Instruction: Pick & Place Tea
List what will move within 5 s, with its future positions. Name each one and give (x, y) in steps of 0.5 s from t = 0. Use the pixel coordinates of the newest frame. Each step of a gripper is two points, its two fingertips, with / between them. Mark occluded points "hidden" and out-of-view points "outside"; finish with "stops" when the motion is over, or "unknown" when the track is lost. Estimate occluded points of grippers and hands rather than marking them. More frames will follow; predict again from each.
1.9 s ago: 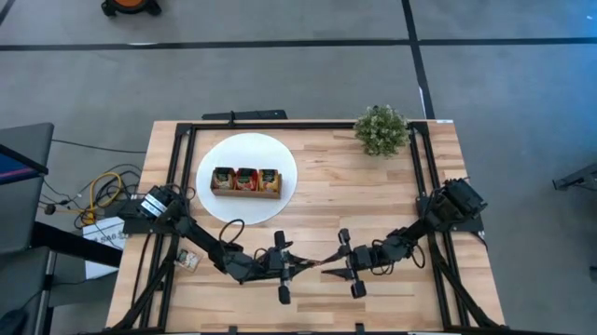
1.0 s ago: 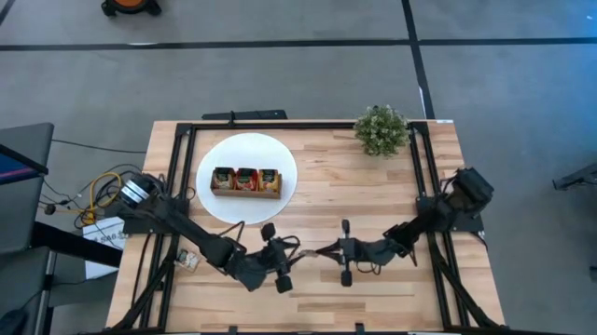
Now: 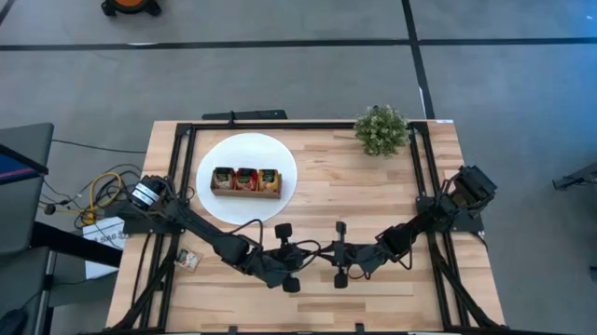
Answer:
red tea bag: (307, 257) hidden hidden hidden hidden hidden hidden (250, 181) hidden hidden hidden
robot's left gripper: (312, 251)/(312, 251) (269, 212)/(269, 212) (247, 188)/(247, 188) (257, 184)/(257, 184) (255, 173)/(255, 173) (251, 177)/(252, 181) (245, 179)/(247, 184) (247, 174)/(252, 182) (251, 176)/(253, 182) (256, 174)/(256, 175) (244, 171)/(248, 178)
robot's right gripper: (313, 254)/(313, 254) (317, 256)/(317, 250) (317, 260)/(318, 252) (317, 261)/(317, 253) (319, 266)/(318, 258) stops

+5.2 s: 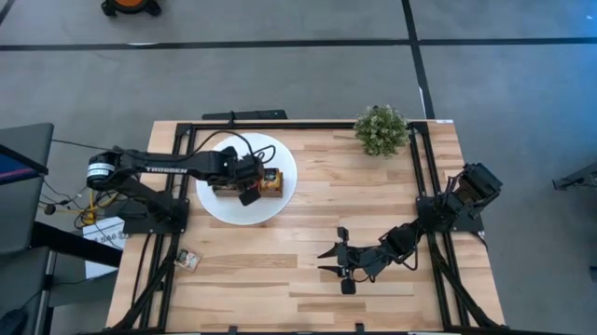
beige tea bag: (188, 260) (188, 260) (188, 260) (188, 260) (188, 260) (188, 260) (188, 260) hidden hidden (246, 262) (249, 263)
robot's left gripper: (245, 173)/(248, 177) (249, 176)/(249, 176) (247, 179)/(247, 179) (239, 184)/(239, 184) (239, 178)/(241, 183) (215, 229)/(216, 230) (182, 253)/(182, 253) (224, 257)/(224, 257) (241, 261)/(241, 261) (223, 255)/(230, 260) (233, 255)/(243, 260)

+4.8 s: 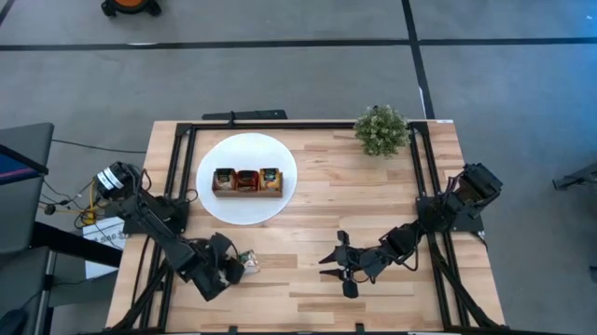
robot's left gripper: (230, 257)/(239, 263) (242, 255)/(250, 259) (243, 264)/(247, 267) (245, 269)/(245, 269) (253, 256)/(253, 256) (231, 210)/(231, 210) (217, 186)/(217, 186) (224, 183)/(224, 183) (216, 174)/(217, 175) (213, 170)/(216, 173) (214, 166)/(214, 166)

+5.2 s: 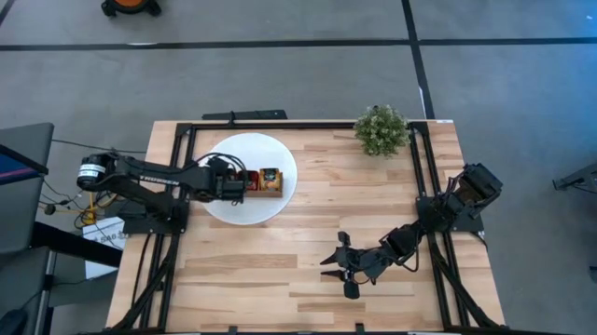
robot's left gripper: (212, 171)/(212, 171) (209, 178)/(209, 178) (217, 162)/(217, 162) (228, 167)/(228, 167) (249, 176)/(249, 176) (249, 179)/(249, 179) (247, 183)/(247, 183) (243, 187)/(243, 187) (233, 192)/(233, 192) (235, 197)/(235, 197) (236, 199)/(236, 199)
robot's right gripper: (321, 273)/(320, 265) (321, 273)/(320, 265) (326, 266)/(326, 259) (356, 218)/(356, 218) (365, 202)/(365, 202) (369, 202)/(369, 202) (376, 213)/(376, 213) (376, 208)/(376, 208) stops

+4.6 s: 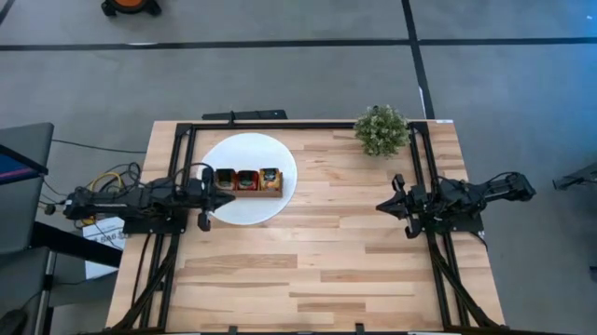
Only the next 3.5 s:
robot's right gripper: (376, 208)/(376, 208) (376, 208)/(376, 208) (375, 201)/(375, 201) (374, 196)/(374, 196) stops

